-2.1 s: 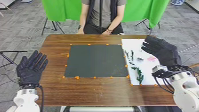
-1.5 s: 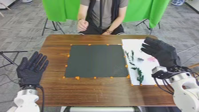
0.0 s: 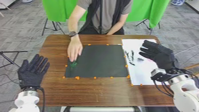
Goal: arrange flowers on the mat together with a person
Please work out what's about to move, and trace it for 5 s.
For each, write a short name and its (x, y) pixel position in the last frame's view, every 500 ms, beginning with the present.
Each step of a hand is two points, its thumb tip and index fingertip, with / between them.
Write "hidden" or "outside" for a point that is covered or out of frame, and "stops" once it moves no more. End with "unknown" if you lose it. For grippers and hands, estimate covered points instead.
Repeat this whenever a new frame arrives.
green leafy sprig: (73, 65) (75, 66) (77, 67) (79, 68) stops
branched sprig with yellowish buds: hidden hidden hidden (162, 73) (162, 73) (162, 73) (163, 73) (148, 68) (130, 60) (112, 53) (103, 57)
left black-gloved robot hand: (25, 60)/(38, 54) (25, 60)/(37, 55) (24, 61)/(36, 55) (24, 61)/(36, 55) (23, 61)/(34, 55) (23, 61)/(34, 55) (23, 62)/(35, 56) (24, 62)/(36, 56) (26, 62)/(37, 57) (27, 63)/(39, 57) (30, 63)/(41, 58)
right black-gloved robot hand: (139, 53)/(143, 45) (144, 52)/(147, 43) (149, 51)/(151, 41) (154, 49)/(155, 39) (164, 61)/(174, 54) (168, 69)/(180, 64) (168, 77)/(173, 74) (153, 74)/(157, 70) (136, 67)/(139, 64) (118, 61)/(121, 57) (109, 64)/(112, 60)
human hand with wristwatch on the left: (80, 54)/(76, 60) (81, 48)/(77, 52) (83, 41)/(78, 44) (84, 34)/(80, 36) stops

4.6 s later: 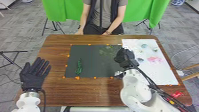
branched sprig with yellowish buds: (109, 51) (101, 58) (94, 65) (89, 70) (90, 71) (91, 70) (92, 69) stops
left black-gloved robot hand: (28, 63)/(39, 58) (31, 63)/(41, 58) (34, 62)/(43, 58) (36, 63)/(44, 58) (36, 64)/(44, 60) (39, 63)/(48, 58) (41, 62)/(49, 58) (40, 62)/(49, 58) (37, 63)/(46, 59) (27, 65)/(38, 60) (18, 64)/(31, 58)
right black-gloved robot hand: (114, 59)/(118, 56) (108, 65)/(110, 61) (101, 71)/(103, 65) (95, 75)/(97, 69) (94, 77)/(97, 69) (95, 76)/(96, 68) (94, 75)/(96, 66) (91, 74)/(95, 65) (97, 70)/(100, 62) (124, 56)/(123, 51) (150, 58)/(152, 51)

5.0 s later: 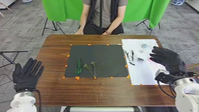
dark green forked sprig: (130, 58) (130, 58) (130, 58) (123, 58) (115, 61) (112, 66) (110, 68) stops
left black-gloved robot hand: (18, 64)/(31, 58) (19, 63)/(31, 58) (21, 64)/(32, 58) (22, 66)/(33, 61) (23, 66)/(34, 61) (24, 66)/(35, 60) (25, 65)/(36, 60) (27, 65)/(37, 60) (28, 65)/(38, 60) (28, 65)/(38, 60) (31, 64)/(40, 59)
right black-gloved robot hand: (150, 58)/(152, 51) (153, 58)/(154, 50) (155, 58)/(158, 50) (157, 61)/(161, 53) (157, 62)/(161, 54) (157, 63)/(162, 55) (157, 63)/(162, 55) (153, 60)/(159, 53) (147, 59)/(151, 50) (140, 59)/(141, 48) (138, 60)/(139, 50)
human hand with wristwatch on the left: (83, 35)/(79, 36) (101, 36)/(102, 36) (118, 47)/(123, 47) (117, 56)/(121, 57) (109, 53)/(112, 55) (103, 49)/(107, 50) (91, 39)/(90, 41) (84, 34)/(80, 36) stops

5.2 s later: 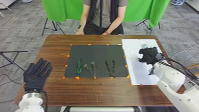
small blue-gray flower: (141, 59) hidden hidden hidden hidden hidden hidden hidden (68, 71) stops
left black-gloved robot hand: (32, 63)/(42, 58) (34, 61)/(43, 57) (31, 66)/(41, 61) (30, 68)/(41, 63) (33, 64)/(44, 59) (35, 61)/(44, 56) (35, 61)/(44, 56) (34, 63)/(44, 58) (33, 64)/(43, 60) (30, 65)/(41, 61) (28, 65)/(39, 60)
right black-gloved robot hand: (139, 60)/(140, 52) (136, 63)/(136, 58) (122, 62)/(120, 56) (87, 56)/(83, 50) (70, 58)/(64, 52) (69, 67)/(65, 62) (69, 66)/(64, 59) (72, 63)/(70, 55) (74, 61)/(75, 51) (102, 42)/(102, 34) (140, 47)/(142, 38)

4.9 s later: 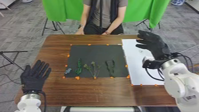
large pink flower: hidden (152, 59) (152, 59) (152, 59) (120, 43) (81, 55) stops
small pale pink flower: hidden (160, 60) (160, 60) (160, 60) (161, 61) hidden hidden (161, 61) (161, 61) (162, 62) (153, 62)
right black-gloved robot hand: (136, 45)/(137, 36) (155, 55)/(159, 45) (159, 59)/(163, 50) (160, 63)/(164, 54) (159, 67)/(163, 58) (141, 60)/(142, 52) (148, 55)/(148, 44) (152, 54)/(154, 42) (154, 58)/(158, 48) (159, 62)/(160, 56) (151, 63)/(150, 58)
human hand with wristwatch on the left: (83, 35)/(79, 36) (85, 34)/(81, 36) (117, 37)/(121, 37) (148, 51)/(154, 58) (114, 35)/(118, 42) (79, 46)/(78, 54) (83, 39)/(80, 43) (84, 34)/(80, 36) stops

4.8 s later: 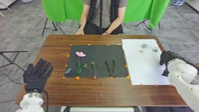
small pale pink flower: (163, 63) (138, 61) (112, 59) (92, 57) hidden hidden hidden hidden (87, 61) stops
left black-gloved robot hand: (31, 64)/(41, 59) (33, 63)/(43, 58) (35, 62)/(45, 58) (37, 61)/(47, 56) (38, 59)/(48, 55) (39, 59)/(49, 55) (39, 60)/(49, 56) (39, 61)/(48, 57) stops
right black-gloved robot hand: (161, 64)/(161, 59) (135, 61)/(134, 56) (110, 59)/(106, 54) (89, 58)/(83, 52) (85, 63)/(80, 56) (86, 64)/(82, 57) (86, 64)/(82, 57) (86, 64)/(84, 55) (86, 64)/(84, 55) (87, 64)/(85, 55) (87, 64)/(85, 55)

